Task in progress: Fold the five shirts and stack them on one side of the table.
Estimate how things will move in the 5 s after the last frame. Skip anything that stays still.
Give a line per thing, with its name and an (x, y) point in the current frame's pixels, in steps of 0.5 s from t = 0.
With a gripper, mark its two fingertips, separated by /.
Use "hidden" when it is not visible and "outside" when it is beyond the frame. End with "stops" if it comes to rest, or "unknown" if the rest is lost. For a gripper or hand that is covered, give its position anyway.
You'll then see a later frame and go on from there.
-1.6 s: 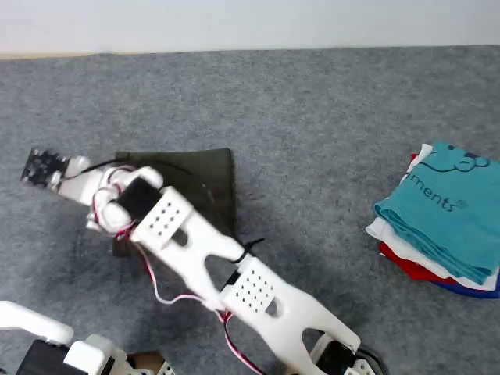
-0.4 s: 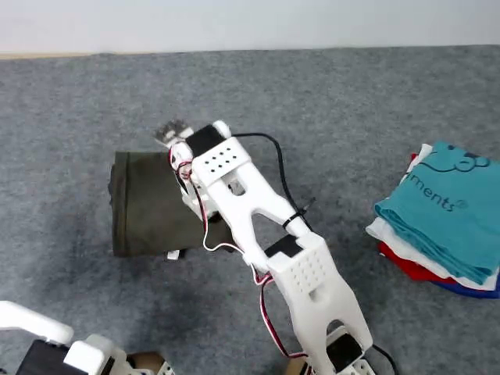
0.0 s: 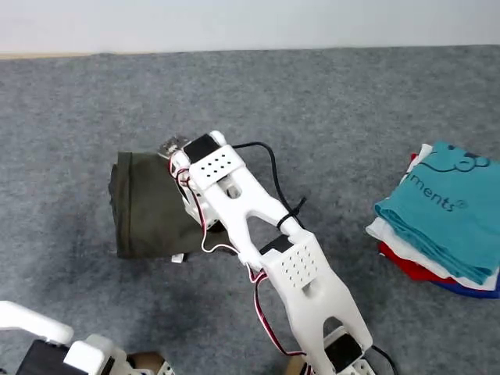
dark olive folded shirt: (176, 205) (176, 205) (176, 205) (176, 205) (176, 205) (176, 205) (176, 205) (215, 205) (258, 205) (277, 192) (288, 179)
right gripper: (216, 223)/(222, 217) (194, 219)/(199, 213) (172, 216)/(176, 209) (168, 211)/(172, 204) (204, 181)/(210, 176) (197, 187)/(205, 185) (196, 204)/(204, 203) (240, 200)/(247, 197) (286, 193)/(293, 189) (299, 176)/(306, 171) (295, 162)/(302, 157)

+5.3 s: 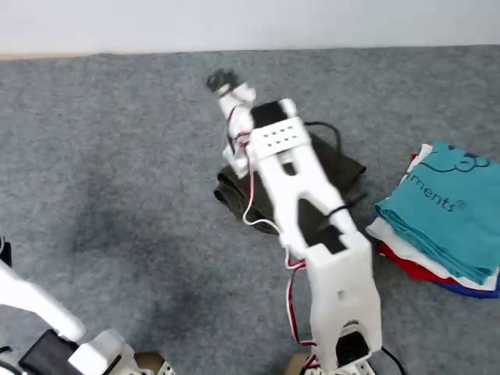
dark olive folded shirt: (288, 179) (288, 179) (288, 179) (288, 179) (288, 179) (288, 178) (293, 170) (355, 131) (407, 141) (443, 168) (449, 187)
left gripper: (3, 244)/(9, 245) (3, 244)/(9, 245) (7, 244)/(13, 247) (11, 246)/(18, 249) (13, 248)/(20, 251) (13, 248)/(20, 251) (13, 248)/(20, 251) (13, 248)/(20, 251) (13, 248)/(20, 251) (13, 248)/(20, 251) (16, 250)/(23, 254)
right gripper: (253, 180)/(260, 176) (222, 210)/(228, 205) (261, 166)/(273, 165) (275, 171)/(296, 171) (282, 177)/(309, 177) (287, 178)/(307, 178) (307, 167)/(315, 167) (357, 129)/(365, 131) (405, 135)/(413, 138) (452, 160)/(459, 163) (471, 182)/(483, 189)

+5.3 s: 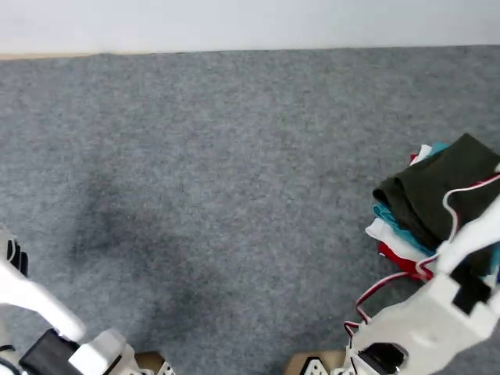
dark olive folded shirt: (453, 198) (453, 198) (455, 198) (443, 202) (431, 206) (435, 205) stops
left gripper: (18, 252)/(25, 255) (18, 252)/(25, 255) (19, 253)/(26, 257) (19, 254)/(26, 258) (20, 255)/(27, 259) (18, 254)/(25, 257) (17, 253)/(24, 257) (16, 252)/(23, 256) (43, 253)/(51, 256) (92, 247)/(99, 249) (122, 242)/(130, 243)
right gripper: (483, 195)/(497, 204) outside outside outside (413, 215)/(423, 219) (464, 230)/(472, 234) (480, 227)/(488, 232) (474, 218)/(481, 223) (428, 217)/(436, 221) (371, 236)/(379, 238) (344, 243)/(353, 245)

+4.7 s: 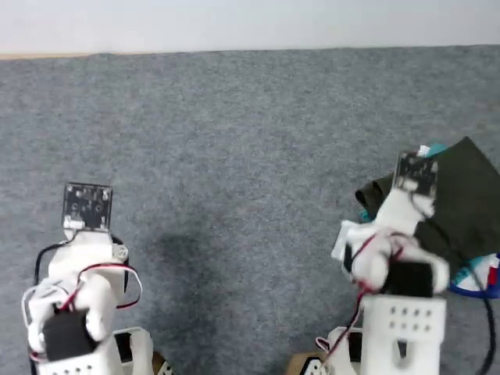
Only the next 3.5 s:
left gripper: (111, 242)/(119, 244) (129, 241)/(137, 243) (143, 250)/(151, 252) (155, 257)/(162, 259) stops
right gripper: (352, 248)/(360, 250) (338, 240)/(348, 241) (342, 259)/(351, 261) (345, 275)/(354, 277) stops

